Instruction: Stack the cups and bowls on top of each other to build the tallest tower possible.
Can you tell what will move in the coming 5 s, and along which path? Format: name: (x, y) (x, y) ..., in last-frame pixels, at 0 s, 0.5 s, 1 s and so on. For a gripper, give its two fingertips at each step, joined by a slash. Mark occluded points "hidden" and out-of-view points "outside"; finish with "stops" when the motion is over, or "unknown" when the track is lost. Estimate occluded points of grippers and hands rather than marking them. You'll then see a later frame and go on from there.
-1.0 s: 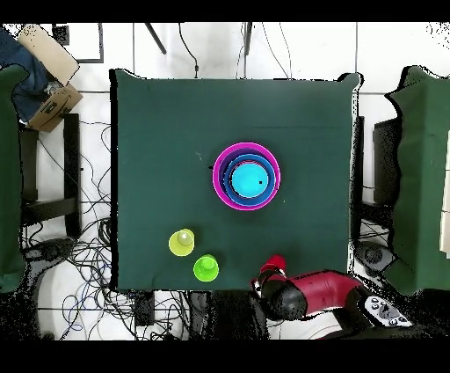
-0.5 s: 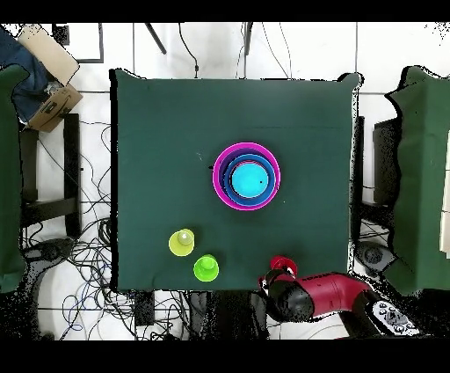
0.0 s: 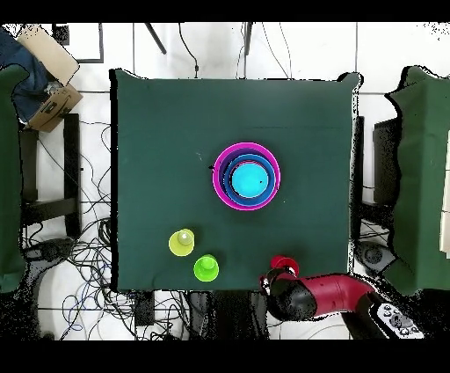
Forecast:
red cup: (285, 268) hidden hidden hidden hidden hidden hidden hidden hidden (277, 208) (272, 202)
gripper: (272, 269)/(272, 269) (278, 270)/(278, 270) (280, 266)/(280, 266) (273, 250)/(273, 250) (270, 242)/(270, 242) (262, 215)/(262, 215) (250, 203)/(250, 203) (255, 205)/(255, 205) (262, 205)/(262, 205) (265, 215)/(265, 215) (261, 209)/(261, 209)

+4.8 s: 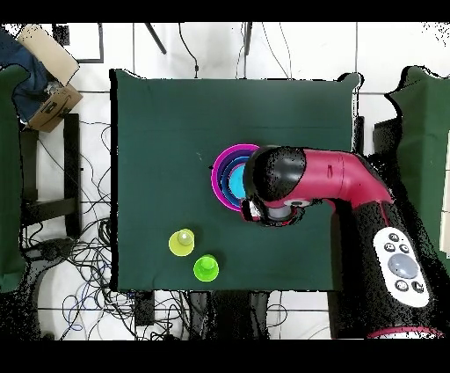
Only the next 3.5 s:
red cup: (277, 208) (266, 195) (259, 190) (268, 197) (279, 202) hidden hidden hidden
gripper: (264, 217)/(264, 217) (256, 202)/(256, 202) (247, 198)/(247, 198) (253, 201)/(253, 201) (265, 208)/(265, 208) (267, 207)/(267, 207) (272, 213)/(272, 213) (270, 224)/(270, 224)

